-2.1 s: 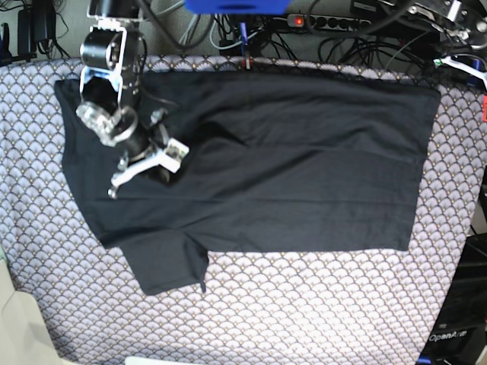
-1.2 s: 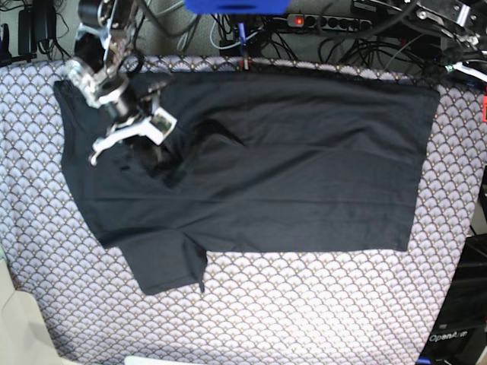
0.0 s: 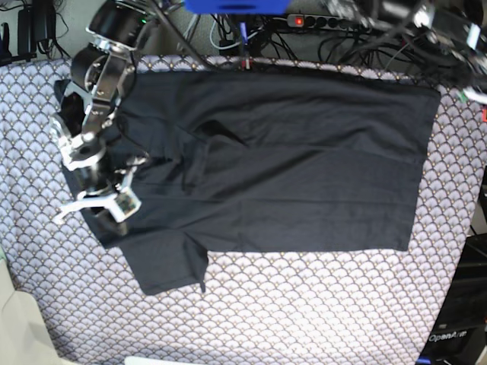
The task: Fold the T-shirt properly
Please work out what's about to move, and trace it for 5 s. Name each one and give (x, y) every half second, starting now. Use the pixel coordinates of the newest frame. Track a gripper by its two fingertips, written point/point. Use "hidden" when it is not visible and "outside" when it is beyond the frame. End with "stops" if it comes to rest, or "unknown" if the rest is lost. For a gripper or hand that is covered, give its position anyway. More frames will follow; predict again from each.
robot's left gripper: outside (485, 215)/(470, 217) (415, 221)/(400, 221) (416, 228)/(401, 229) (418, 236)/(395, 238) (420, 246)/(397, 248) (429, 238)/(406, 240) (431, 242)/(408, 244) (424, 251)/(401, 253) (419, 241)/(398, 246) (407, 236)/(392, 239)
robot's right gripper: (125, 226)/(124, 227) (47, 274)/(46, 274) (99, 237)/(90, 238) (98, 234)/(85, 236) (100, 251)/(78, 255) (114, 251)/(93, 255) (105, 233)/(85, 235) (115, 233)/(97, 235) (108, 233)/(106, 233) stops

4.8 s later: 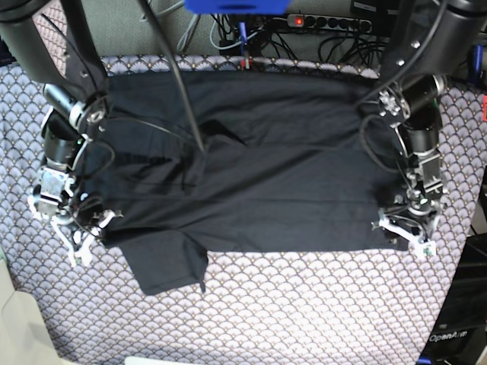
dark T-shirt: (245, 169) (245, 169) (245, 166) (244, 151) (247, 137) (248, 128) (248, 122) stops
robot's left gripper: (410, 235)/(388, 240) (404, 234)/(399, 235) (410, 240)/(409, 240) (422, 213)/(421, 213) (441, 177)/(441, 177) (443, 166)/(442, 166) (426, 117)/(425, 117) (426, 115)/(425, 115) (430, 112)/(429, 112) (441, 105)/(440, 105) (434, 105)/(434, 105)
robot's right gripper: (108, 231)/(106, 231) (108, 231)/(106, 231) (87, 225)/(85, 226) (77, 211)/(75, 212) (76, 162)/(74, 163) (77, 114)/(75, 115) (69, 102)/(67, 103) (70, 101)/(67, 102) (76, 99)/(59, 100) stops

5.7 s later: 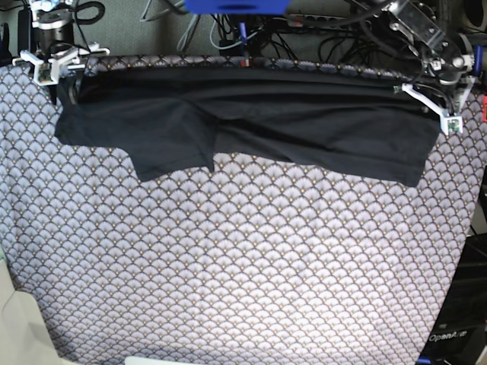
robot's left gripper: (439, 105)/(423, 107) (449, 111)/(420, 115) (454, 94)/(436, 98) (475, 76)/(458, 82) (484, 69)/(468, 75) (484, 68)/(468, 74) (484, 69)/(468, 75) (484, 69)/(468, 76) (483, 71)/(467, 77) outside/(475, 83) outside/(473, 83)
robot's right gripper: (76, 100)/(58, 101) (69, 99)/(51, 100) (46, 125)/(26, 125) (104, 163)/(86, 168) (130, 182)/(112, 189) (138, 172)/(122, 179) (146, 164)/(130, 171) (146, 163)/(143, 164) (127, 170)/(125, 170) (124, 116)/(122, 116) (111, 125)/(102, 128)

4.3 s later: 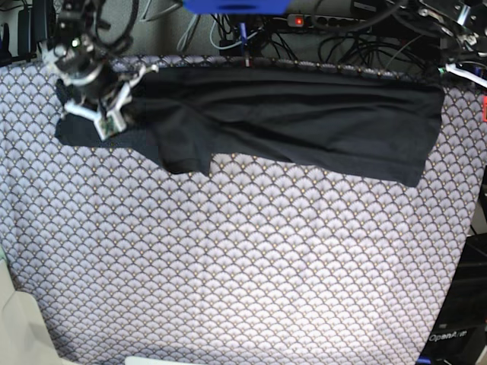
robot's left gripper: (485, 74)/(469, 81) outside/(474, 84) (485, 75)/(471, 81) (481, 73)/(465, 80) (481, 75)/(465, 81) (481, 75)/(465, 81) (482, 76)/(467, 82) (483, 76)/(467, 83) (485, 78)/(471, 84) outside/(478, 90) (485, 102)/(470, 110)
robot's right gripper: (134, 127)/(132, 128) (108, 109)/(107, 110) (109, 150)/(89, 158) (135, 145)/(114, 154) (131, 146)/(124, 149) (112, 163)/(111, 163) (125, 110)/(124, 110) (89, 104)/(88, 105) (111, 88)/(110, 89) (129, 73)/(118, 78) (95, 87)/(84, 92)

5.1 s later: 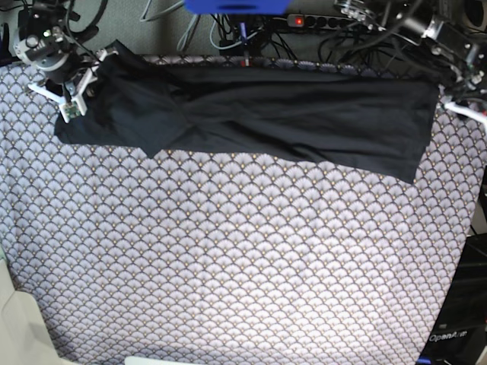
dark T-shirt: (248, 113) (248, 113) (248, 114) (248, 114) (248, 115) (248, 116) (245, 115) (236, 115) (222, 115) (208, 114) (197, 115)
robot's left gripper: (479, 109)/(463, 116) (455, 118)/(438, 124) (476, 134)/(458, 138) (436, 128)/(419, 131) (430, 133)/(413, 137) (415, 136)/(409, 137) (405, 125)/(402, 125) (407, 133)/(404, 132) (374, 155)/(370, 153) (281, 125)/(278, 122) (234, 131)/(231, 128)
robot's right gripper: (94, 90)/(83, 95) (96, 90)/(85, 95) (101, 90)/(90, 94) (101, 90)/(91, 94) (102, 90)/(91, 94) (101, 91)/(90, 95) (99, 94)/(88, 98) (103, 94)/(92, 98) stops

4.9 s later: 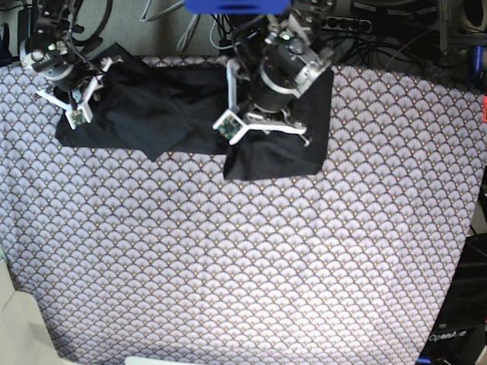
robot's left gripper: (240, 128)/(237, 125) (214, 137)/(211, 134) (189, 130)/(186, 127) (194, 136)/(178, 121) (212, 136)/(195, 122) (242, 111)/(242, 111) (243, 114)/(243, 114) (228, 145)/(228, 145) (263, 141)/(262, 141) (312, 147)/(312, 147) (328, 150)/(328, 150)
robot's right gripper: (104, 95)/(93, 99) (104, 95)/(94, 99) (108, 95)/(97, 100) (108, 95)/(97, 100) (105, 96)/(94, 101) (67, 112)/(56, 117) (58, 115)/(34, 119) (68, 115)/(44, 119) (80, 111)/(56, 115) (83, 116)/(70, 119) (71, 125)/(70, 125)

